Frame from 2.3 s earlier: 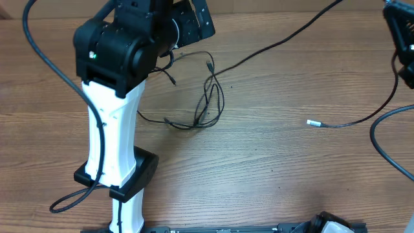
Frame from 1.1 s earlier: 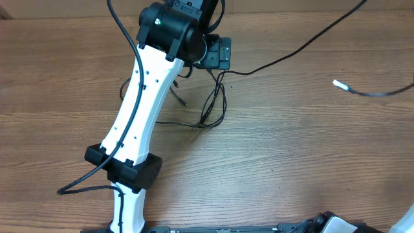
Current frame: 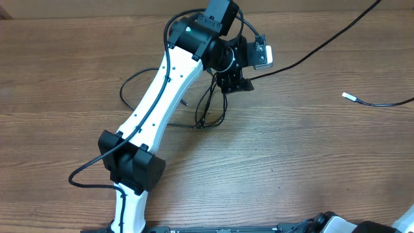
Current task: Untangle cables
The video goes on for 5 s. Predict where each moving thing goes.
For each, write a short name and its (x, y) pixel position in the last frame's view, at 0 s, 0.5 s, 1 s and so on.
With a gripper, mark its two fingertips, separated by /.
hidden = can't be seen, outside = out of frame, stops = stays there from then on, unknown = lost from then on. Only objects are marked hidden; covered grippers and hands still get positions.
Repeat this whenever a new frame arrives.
black cable with silver plug: (327, 49) (340, 42) (355, 43) (367, 54) (378, 78) (374, 93) (354, 91) (338, 92) stops
robot's left gripper: (248, 63)/(251, 87) (256, 46)/(257, 46) outside outside (365, 19)/(365, 19) (390, 59)/(411, 81) (358, 39)/(378, 60) (353, 43)/(371, 61) (250, 25)/(280, 34) (187, 30)/(219, 40) (155, 35)/(189, 39)
robot's right gripper: outside outside outside outside outside outside outside outside (374, 40)/(400, 50) (296, 54)/(320, 51) (266, 70)/(287, 64)

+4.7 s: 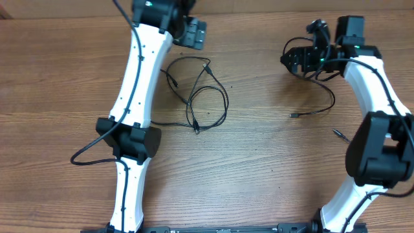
black cable with silver plug: (338, 92) (338, 92) (338, 92) (338, 91) (347, 86) (364, 86) (386, 94) (396, 101) stops
robot's right gripper: (282, 60)/(305, 57) (261, 69)/(282, 62) (262, 76)/(283, 69) (262, 75)/(285, 68) (285, 67)/(309, 64) (340, 72)/(365, 78) (387, 84)/(409, 101) outside (392, 76)/(409, 95) (306, 37)/(326, 46) (226, 52)/(248, 64)

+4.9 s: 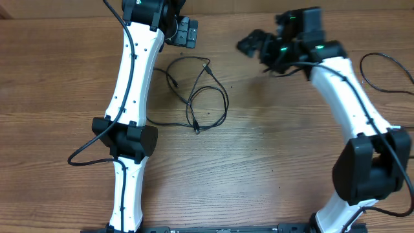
thin black cable: (199, 89) (199, 89) (199, 89) (202, 86) (245, 58) (307, 56) (370, 53) (378, 52) (386, 65) (391, 81) (392, 100)
black USB cable: (176, 104) (176, 104) (176, 104) (176, 104) (176, 104) (196, 104) (217, 104) stops
robot's right gripper: (237, 48)/(259, 60) (200, 68)/(222, 82) (194, 91)/(198, 93) (209, 85)/(209, 85) (272, 32)/(272, 32) (368, 10)/(368, 10) outside outside outside outside outside

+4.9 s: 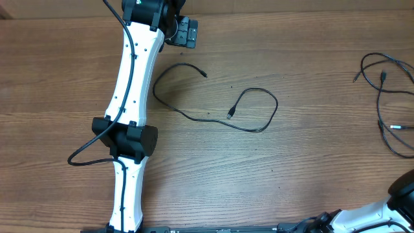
black USB cable: (216, 103) (216, 103) (216, 103) (216, 103) (216, 103) (216, 103) (217, 105) (220, 101) (233, 83) (253, 67) (264, 63)
robot's right gripper: outside (360, 35)/(377, 50) (269, 87)/(288, 82) (232, 126)/(241, 102) (213, 138)/(217, 112) (209, 142)/(212, 119) (209, 132)/(210, 123) (213, 126)/(213, 126) (234, 84)/(234, 84) outside (370, 31)/(402, 29)

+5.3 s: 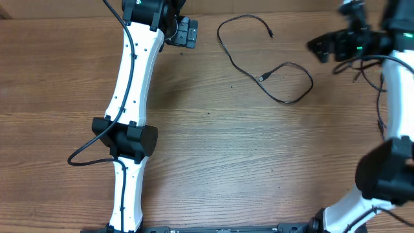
black USB cable: (264, 63) (264, 63) (264, 63) (263, 65) (262, 67) (262, 67) (264, 67) (273, 62) (295, 38) (346, 68) (398, 98)
robot's right gripper: (307, 46)/(334, 36) (254, 80)/(273, 68) (244, 95)/(258, 84) (250, 89)/(252, 88) (257, 91)/(257, 91) (255, 100)/(272, 89) (273, 113)/(279, 109) (278, 110)/(278, 110) (354, 12)/(354, 12) outside outside

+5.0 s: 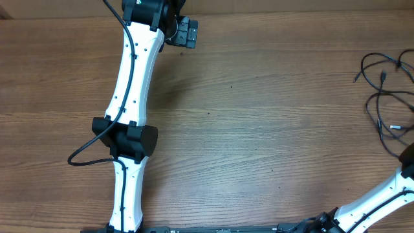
robot's left gripper: (156, 35)/(189, 39) (156, 35)/(189, 39) (156, 35)/(189, 39) (156, 35)/(189, 39) (155, 35)/(189, 39) (154, 30)/(187, 34) (147, 17)/(183, 19) (128, 36)/(168, 36) (86, 84)/(127, 78) (73, 122)/(106, 109) (89, 143)/(119, 129)
robot's right gripper: outside outside (321, 17)/(351, 24) (263, 28)/(292, 27) (260, 29)/(288, 28) stops

